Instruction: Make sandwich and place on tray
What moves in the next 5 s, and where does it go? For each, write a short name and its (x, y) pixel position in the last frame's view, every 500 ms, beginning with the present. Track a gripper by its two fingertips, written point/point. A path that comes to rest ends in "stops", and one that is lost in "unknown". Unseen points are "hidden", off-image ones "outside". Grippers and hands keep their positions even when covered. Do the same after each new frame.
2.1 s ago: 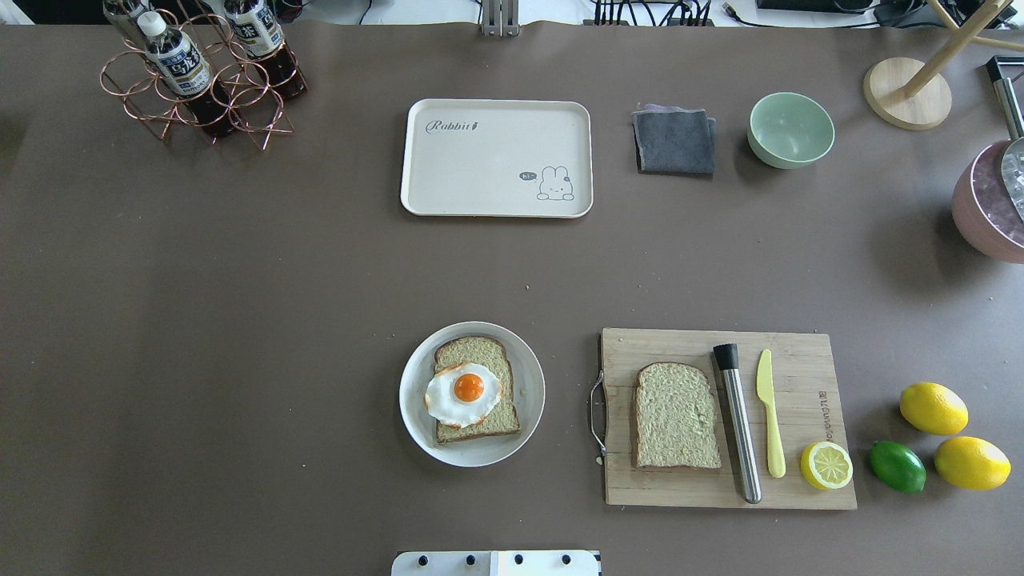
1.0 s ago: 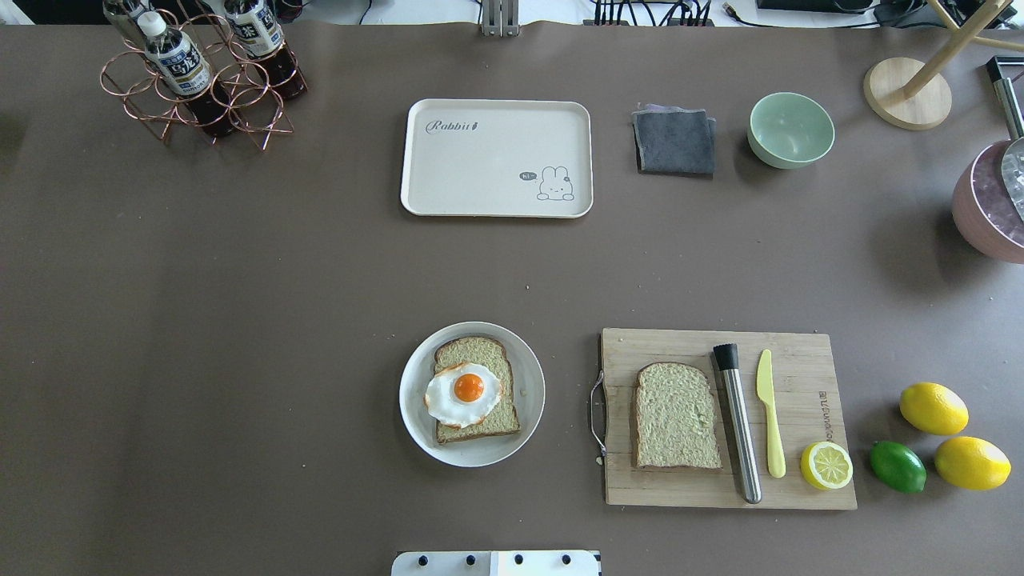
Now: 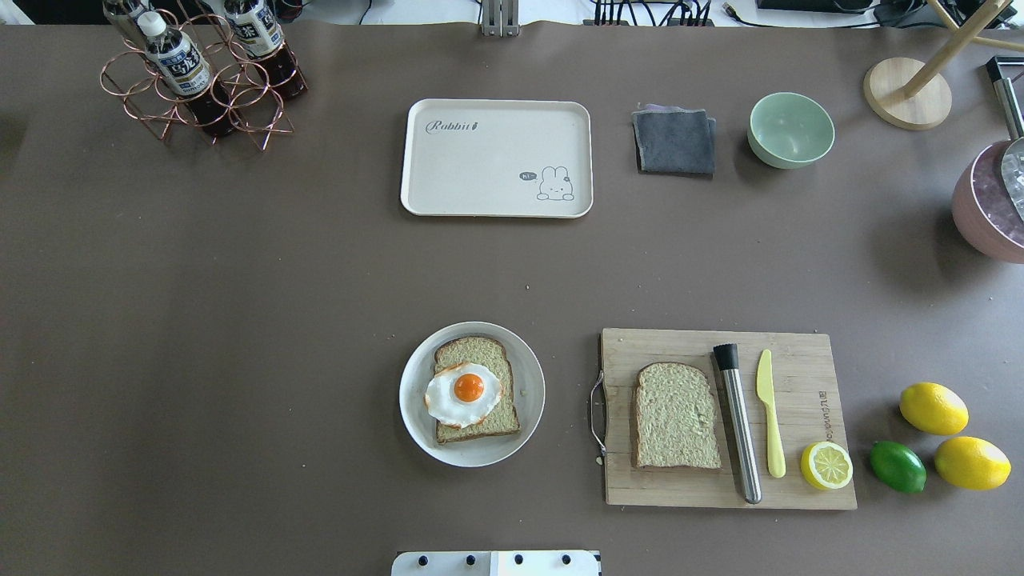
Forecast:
robot's left gripper: outside outside outside outside outside/(24, 153) (48, 169)/(102, 175) (75, 179)/(129, 185) stops
robot's right gripper: outside outside outside outside (953, 190)/(1015, 200) (760, 252)/(822, 272) (668, 344)/(729, 367) (659, 403)/(719, 427) (662, 410)/(717, 429) (669, 416)/(717, 428) (683, 420)/(729, 430)

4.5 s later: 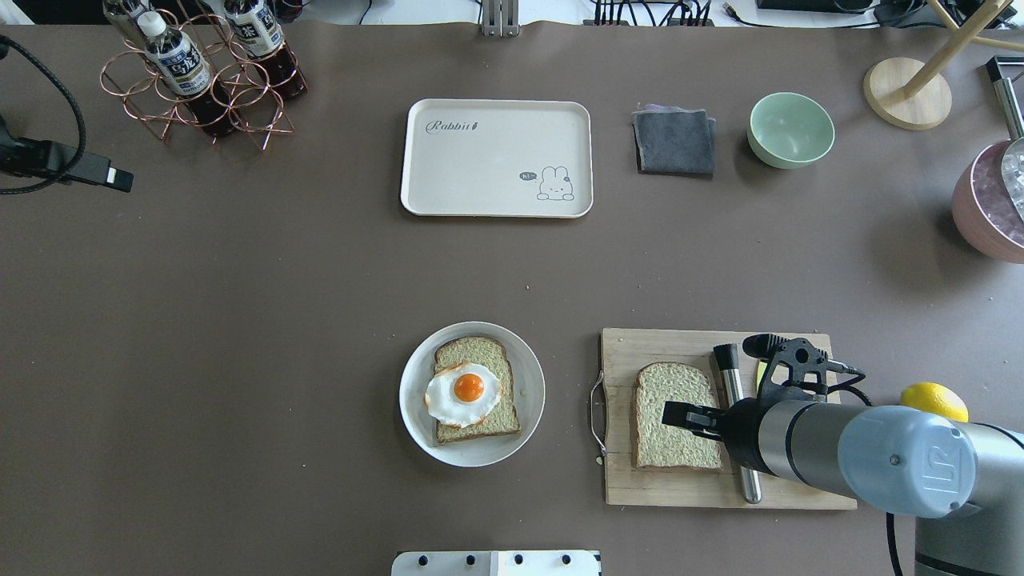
plain bread slice: (677, 416) (677, 416) (677, 416) (677, 416) (677, 416) (671, 413) (650, 396) (629, 378) (574, 365) (514, 372) (478, 386)
robot's right gripper: (668, 415)/(716, 428) (682, 420)/(728, 430) (687, 428)/(727, 435) (685, 439)/(725, 446) (687, 443)/(721, 449) (696, 445)/(705, 446) (698, 432)/(701, 433) (686, 409)/(688, 410) (611, 395)/(614, 395) (541, 401)/(544, 401) (508, 413)/(511, 413)

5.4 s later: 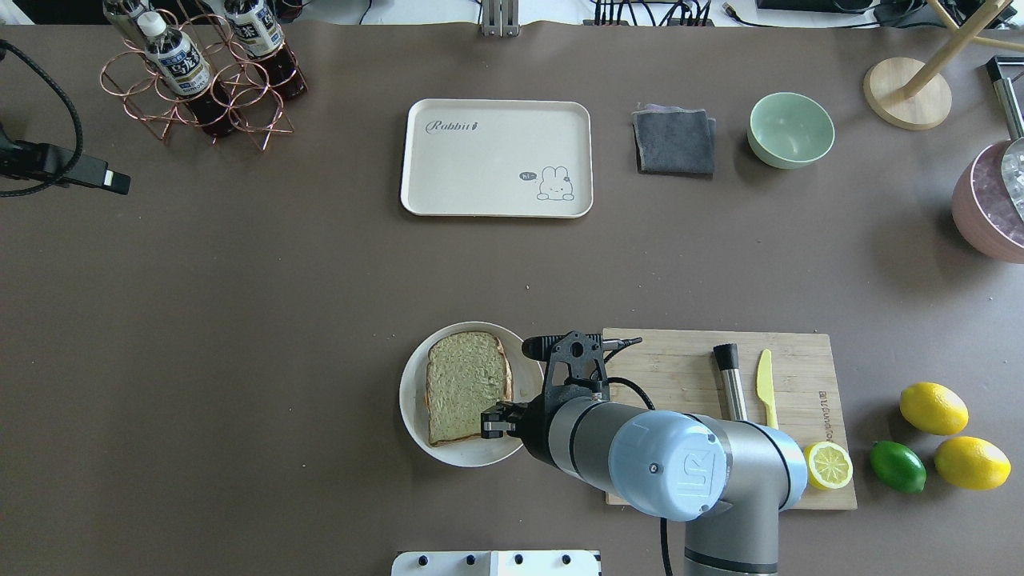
robot's left gripper: (79, 180)/(132, 187) (79, 180)/(132, 187) (78, 181)/(131, 188) (79, 181)/(132, 188) (87, 184)/(140, 190) (160, 210)/(214, 211) (256, 264)/(312, 263) (315, 313)/(371, 310) (355, 363)/(405, 364) (381, 388)/(421, 390) (393, 389)/(419, 391)
robot's right gripper: (502, 411)/(505, 410) (501, 412)/(504, 411) (490, 412)/(517, 408) (525, 365)/(585, 363) (658, 268)/(721, 276) (827, 214)/(896, 208) outside outside outside stops

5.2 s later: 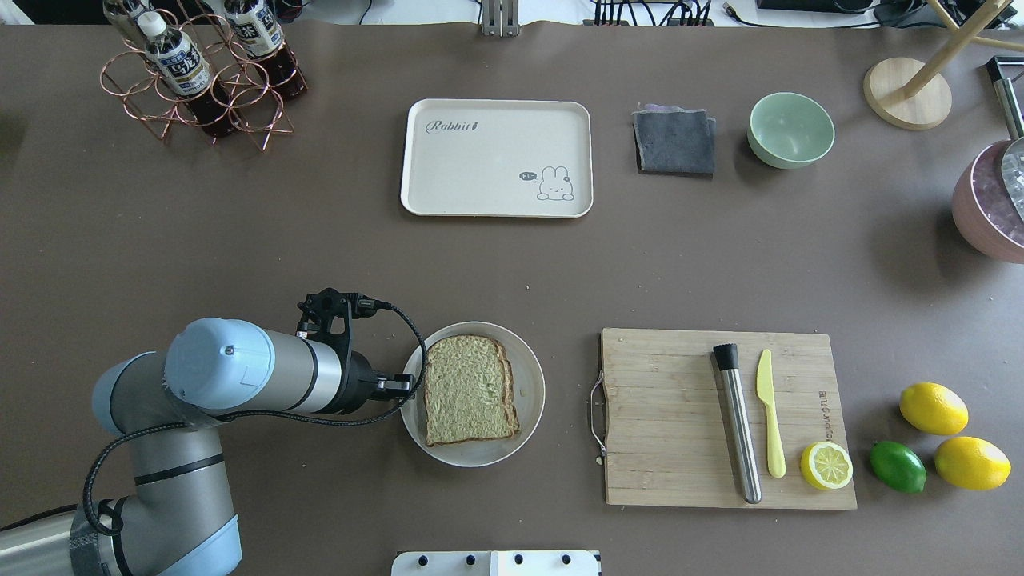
plain bread slice: (469, 390) (469, 390) (470, 390) (470, 374) (460, 328) (450, 282) (445, 201) (473, 149) (494, 136) (502, 142) (502, 142)
round white plate: (472, 394) (472, 394) (473, 394) (473, 379) (463, 333) (453, 287) (448, 207) (474, 155) (494, 142) (502, 147) (502, 147)
bread slice with egg: (475, 389) (475, 389) (476, 389) (477, 374) (466, 329) (455, 283) (450, 203) (477, 152) (497, 139) (504, 144) (504, 144)
robot's left gripper: (396, 390)/(417, 391) (399, 390)/(416, 391) (400, 390)/(417, 391) (417, 386)/(419, 386) (409, 360)/(410, 360) (388, 300)/(390, 300) (383, 200)/(384, 200) (419, 142)/(421, 142) (445, 139)/(446, 139) (439, 139)/(458, 137) (410, 135)/(460, 129)

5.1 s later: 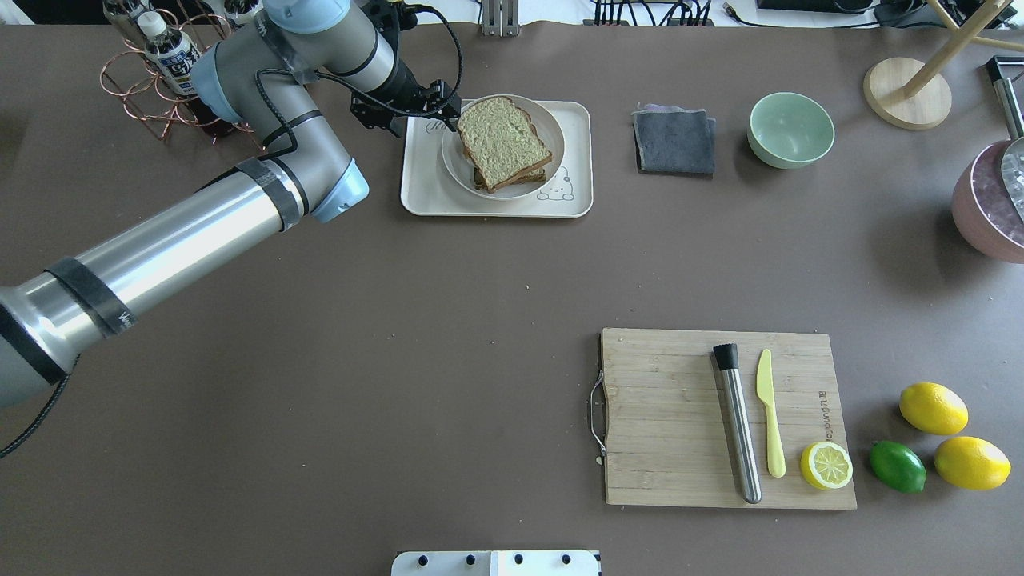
robot's left gripper: (405, 135)/(455, 130) (347, 160)/(400, 154) (194, 174)/(251, 173) outside/(23, 165) outside outside outside outside outside outside outside

